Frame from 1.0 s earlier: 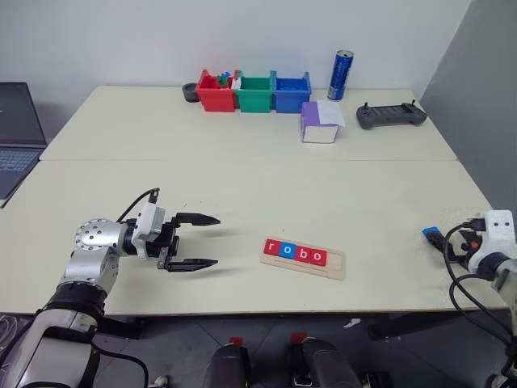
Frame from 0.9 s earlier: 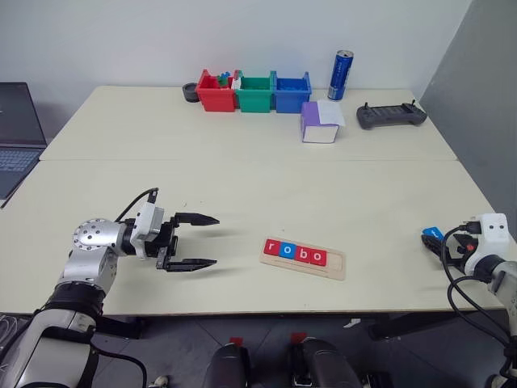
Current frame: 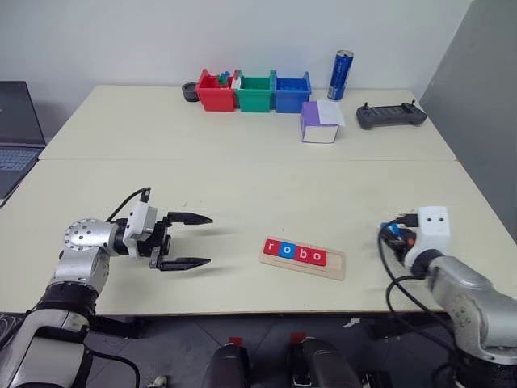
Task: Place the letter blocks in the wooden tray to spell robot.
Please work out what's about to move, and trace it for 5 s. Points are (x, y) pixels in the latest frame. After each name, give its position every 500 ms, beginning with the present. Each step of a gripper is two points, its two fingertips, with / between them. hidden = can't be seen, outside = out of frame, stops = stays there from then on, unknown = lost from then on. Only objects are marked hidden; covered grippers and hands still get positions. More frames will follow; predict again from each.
blue letter t block: (390, 230) (380, 236) (383, 241) (383, 241) (383, 241) (378, 242) (355, 250) (343, 261) (337, 262) stops
right gripper: (394, 226)/(382, 231) (388, 228)/(376, 233) (400, 216)/(390, 222) (375, 222)/(371, 247) (381, 228)/(379, 251) (382, 235)/(380, 252) (359, 242)/(359, 260) (347, 253)/(347, 270) (340, 253)/(340, 270) (342, 247)/(340, 268) (346, 237)/(343, 264)

